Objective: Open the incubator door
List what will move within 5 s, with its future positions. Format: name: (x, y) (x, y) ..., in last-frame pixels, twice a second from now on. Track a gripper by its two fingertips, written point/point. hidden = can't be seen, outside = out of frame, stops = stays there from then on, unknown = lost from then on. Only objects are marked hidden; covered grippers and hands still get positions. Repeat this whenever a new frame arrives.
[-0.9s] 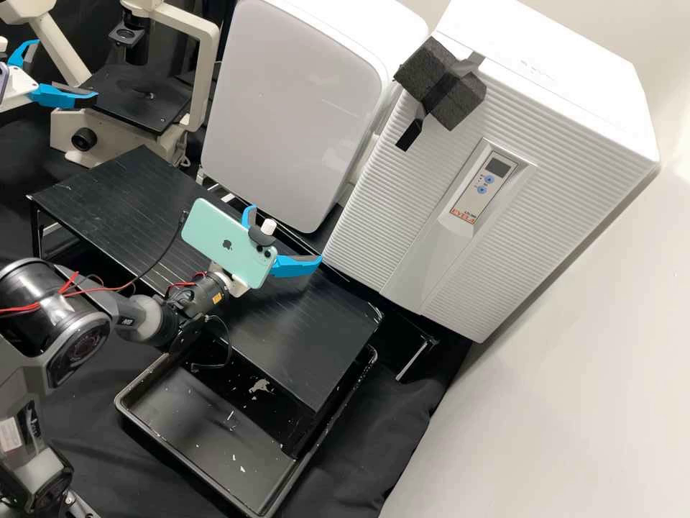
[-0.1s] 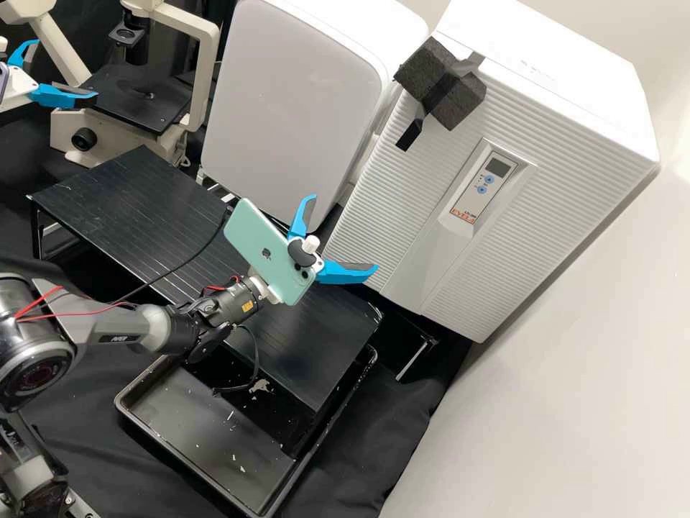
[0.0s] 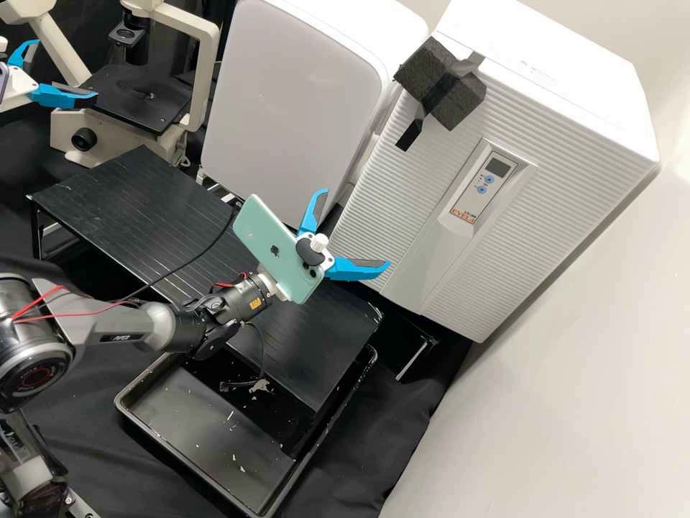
right gripper: (328, 190)/(390, 262) (355, 148)/(418, 228) (370, 132)/(428, 216) (371, 140)/(427, 223) (372, 149)/(427, 231) (373, 147)/(429, 231) (373, 146)/(427, 227) (373, 146)/(423, 215) (373, 147)/(415, 201) (373, 147)/(406, 187) (371, 159)/(400, 195)

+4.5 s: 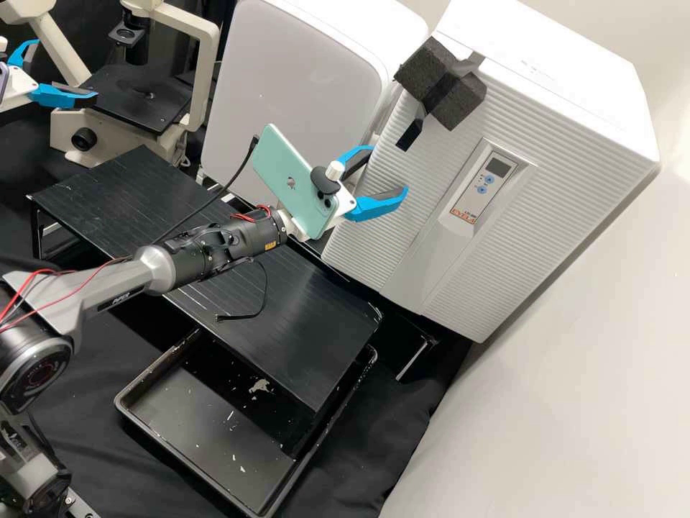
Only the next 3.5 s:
white ribbed incubator door: (470, 201) (471, 205) (472, 209) (472, 214) (479, 238) (482, 245) (486, 250) (488, 254)
right gripper: (373, 147)/(406, 187) (371, 159)/(400, 195) (369, 171)/(394, 203) (367, 183)/(387, 210) (372, 220)/(387, 260) (322, 196)/(357, 253) (339, 215)/(378, 282) (349, 227)/(390, 300)

